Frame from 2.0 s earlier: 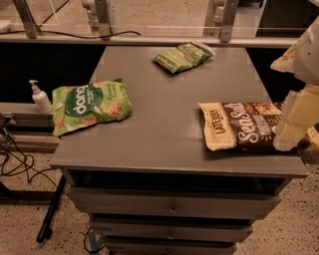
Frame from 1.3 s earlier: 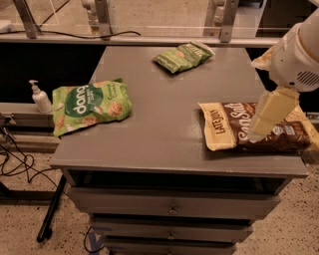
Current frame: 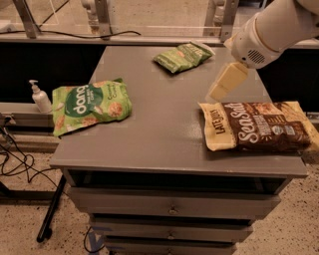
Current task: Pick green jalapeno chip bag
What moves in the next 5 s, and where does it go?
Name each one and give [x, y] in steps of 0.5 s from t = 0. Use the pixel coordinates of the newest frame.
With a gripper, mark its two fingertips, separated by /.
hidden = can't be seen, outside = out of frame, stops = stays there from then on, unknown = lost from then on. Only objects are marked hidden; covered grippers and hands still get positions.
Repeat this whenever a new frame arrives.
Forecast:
robot gripper with yellow fingers: [210, 100]/[225, 44] [189, 94]/[209, 43] [168, 89]/[193, 42] [157, 83]/[182, 46] [154, 82]/[179, 48] [155, 82]/[179, 48] [156, 81]/[179, 49] [156, 80]/[178, 51] [157, 79]/[178, 51] stops

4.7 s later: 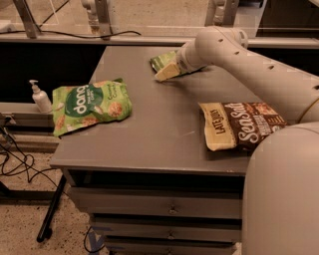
green jalapeno chip bag: [179, 61] [180, 61] [181, 60] [181, 60] [181, 61] [181, 61] [181, 61] [182, 61] [181, 59] [181, 56] [181, 53]
robot gripper with yellow fingers: [157, 78]/[178, 51] [158, 77]/[179, 51] [158, 76]/[179, 51] [158, 76]/[179, 51] [159, 74]/[180, 50] [160, 72]/[181, 50] [161, 69]/[182, 49] [163, 70]/[183, 50] [169, 67]/[183, 52] [175, 63]/[183, 53] [177, 59]/[183, 51]

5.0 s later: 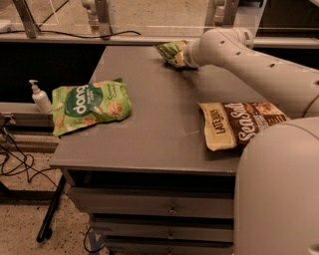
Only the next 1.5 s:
green jalapeno chip bag: [181, 53] [183, 42] [185, 36] [186, 32]
robot gripper with yellow fingers: [177, 59]/[183, 51] [182, 47]/[188, 39] [186, 39]/[191, 32] [188, 36]/[193, 28]

